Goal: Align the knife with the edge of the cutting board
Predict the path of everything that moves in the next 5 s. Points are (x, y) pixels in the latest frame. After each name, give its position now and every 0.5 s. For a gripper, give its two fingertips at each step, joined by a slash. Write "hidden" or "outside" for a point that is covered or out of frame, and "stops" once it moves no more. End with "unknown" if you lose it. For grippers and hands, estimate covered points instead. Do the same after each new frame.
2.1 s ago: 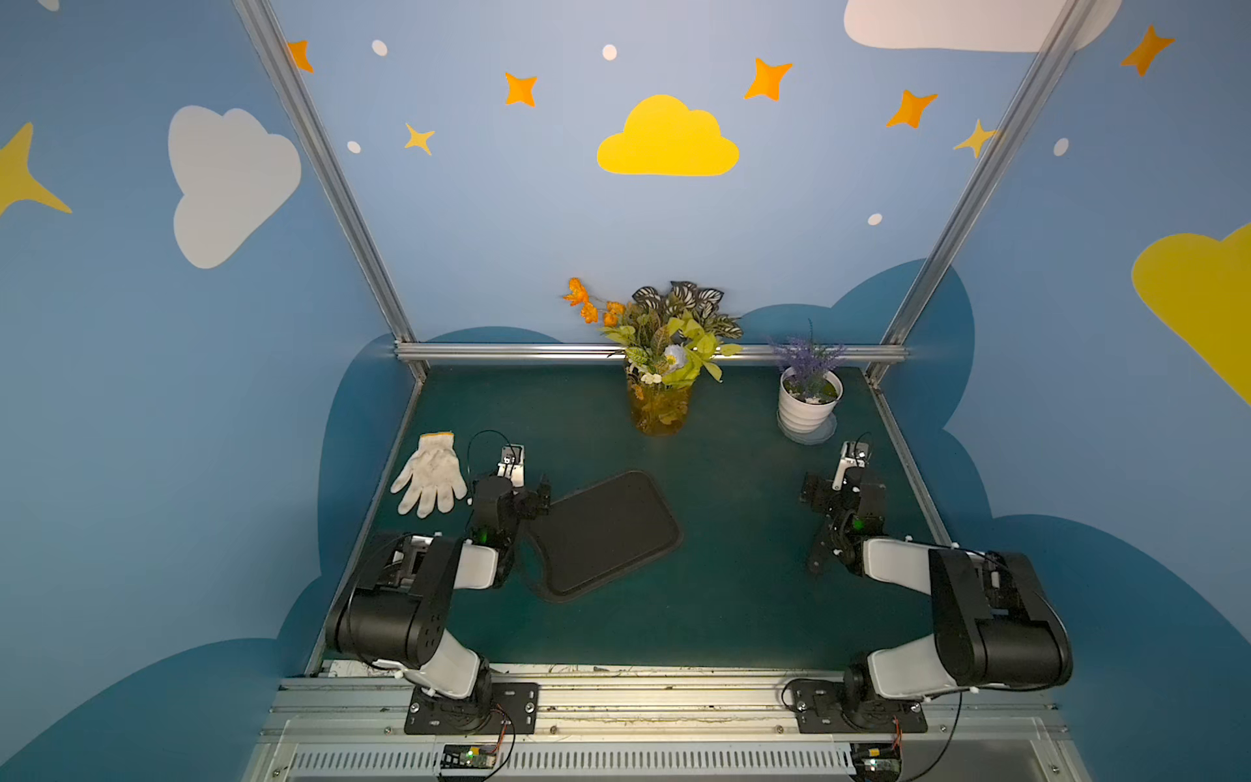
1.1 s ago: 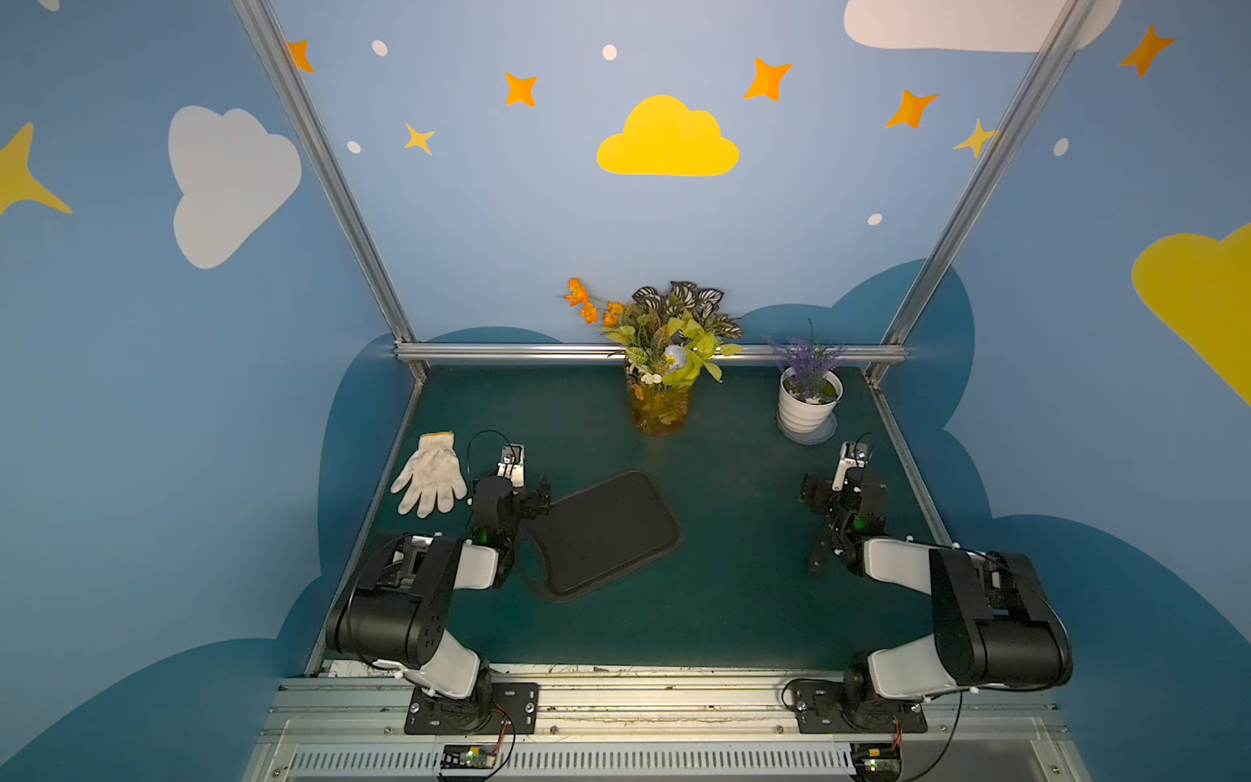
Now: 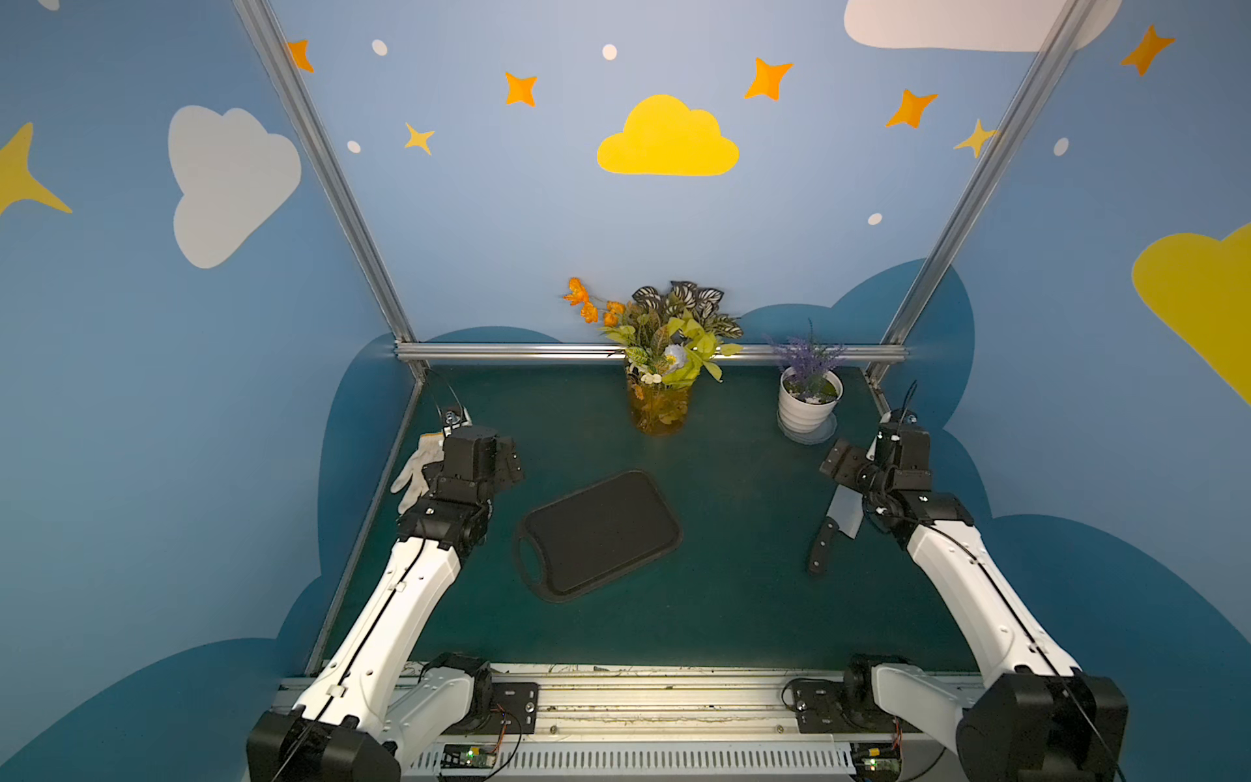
black cutting board: (600, 534) (600, 534) (600, 534) (600, 534) (605, 533) (635, 532) (659, 531) (670, 528) stops
left gripper: (448, 416)/(467, 414) (467, 481)/(491, 483) (493, 563)/(514, 549) (509, 567)/(529, 549) (523, 558)/(538, 545) (555, 538)/(567, 532) (582, 525)/(592, 521) (594, 521)/(603, 517) stops
right gripper: (885, 418)/(907, 418) (815, 424)/(831, 416) (717, 442)/(733, 430) (659, 478)/(673, 469) (667, 495)/(680, 489) (704, 517)/(714, 511) (730, 530)/(739, 524) (740, 530)/(750, 524) stops

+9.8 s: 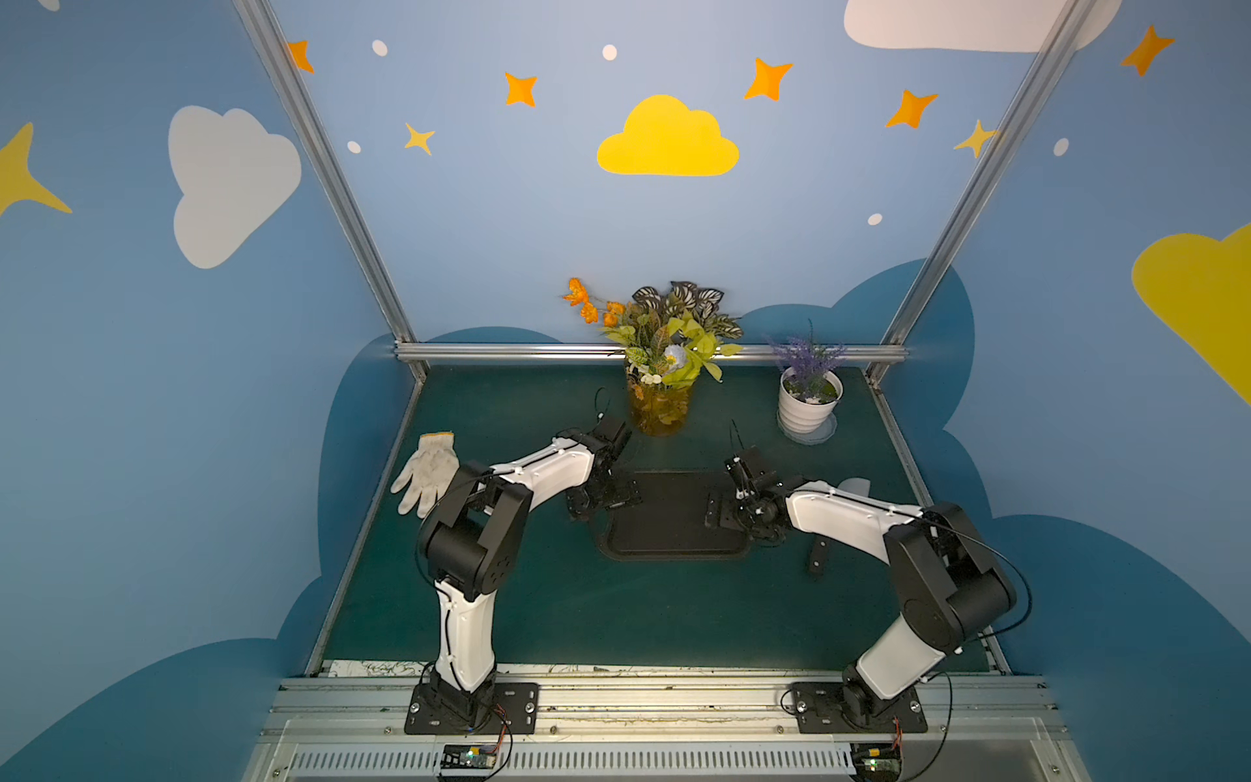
left gripper: (581, 512)/(604, 500) (577, 512)/(600, 500) (564, 503)/(589, 495) (557, 411)/(579, 405) (594, 399)/(617, 402) (623, 404)/(647, 412) stops
right gripper: (743, 522)/(756, 504) (750, 522)/(766, 504) (767, 526)/(784, 508) (796, 511)/(817, 499) (821, 523)/(844, 516) (820, 536)/(845, 537) (812, 543)/(837, 548) (811, 548)/(835, 554) stops

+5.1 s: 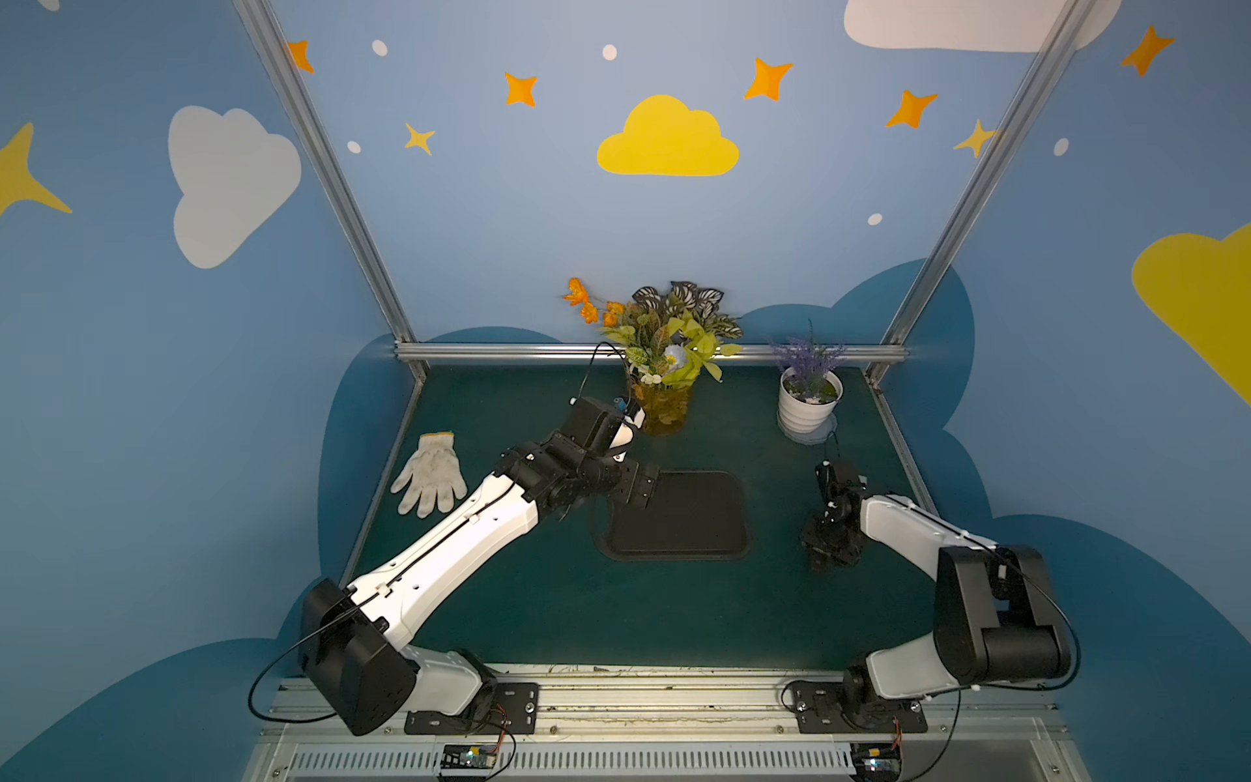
knife with black handle: (837, 520) (819, 508) (786, 495) (756, 498) (733, 507) (727, 521) (725, 530) stops
left gripper: (622, 403)/(643, 413) (620, 403)/(641, 413) (606, 398)/(627, 406) (582, 395)/(603, 402) (561, 395)/(582, 401) stops
right gripper: (815, 549)/(827, 553) (803, 540)/(815, 542) (776, 529)/(788, 529) (748, 534)/(760, 534) (723, 545)/(735, 545) (717, 560)/(729, 560) (715, 571)/(727, 571) stops

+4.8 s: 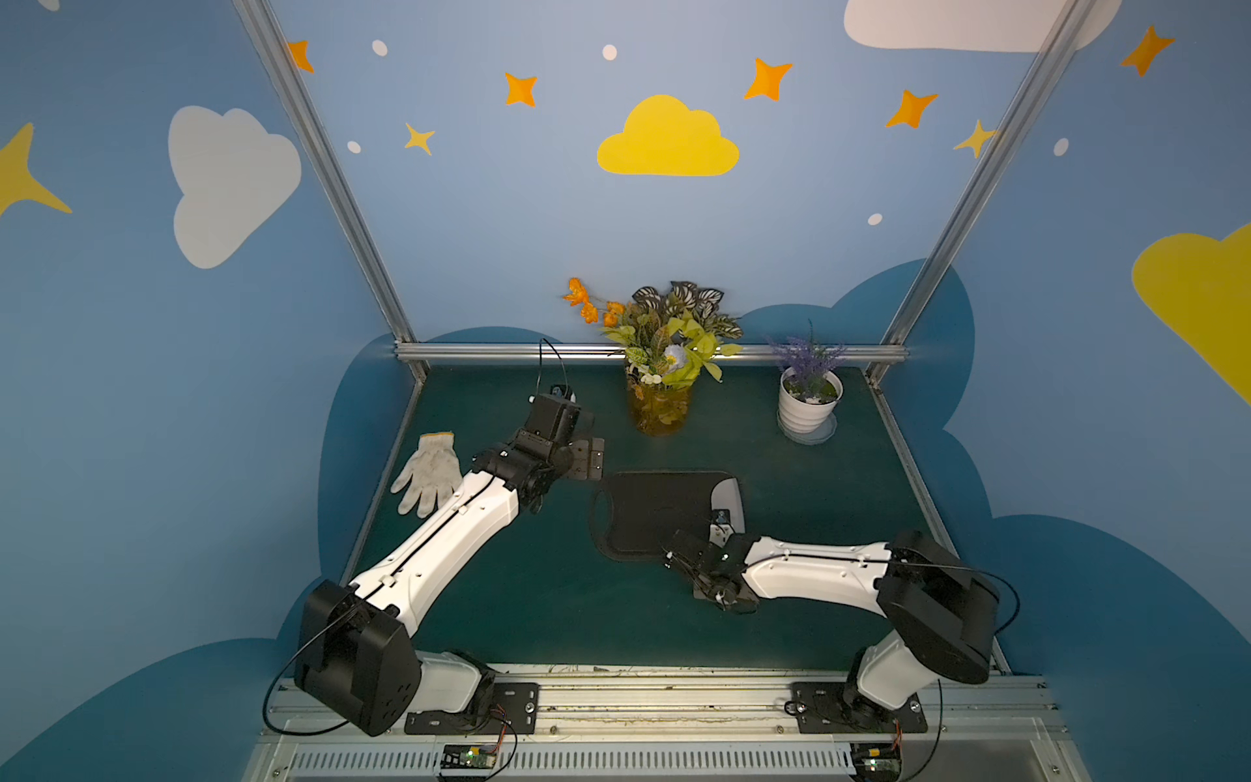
left gripper: (555, 395)/(577, 401) (555, 395)/(577, 401) (555, 395)/(577, 401) (555, 395)/(577, 401) (555, 395)/(577, 401) (554, 395)/(575, 401) (557, 395)/(579, 401) (567, 403)/(589, 409) (575, 426)/(599, 434) (567, 453)/(590, 461) (566, 452)/(589, 460)
right gripper: (717, 581)/(729, 581) (717, 581)/(729, 581) (717, 581)/(729, 581) (717, 581)/(730, 581) (715, 581)/(735, 581) (710, 572)/(736, 572) (712, 544)/(739, 544) (713, 532)/(741, 532) (710, 551)/(737, 551) (712, 567)/(739, 567) (714, 573)/(738, 573)

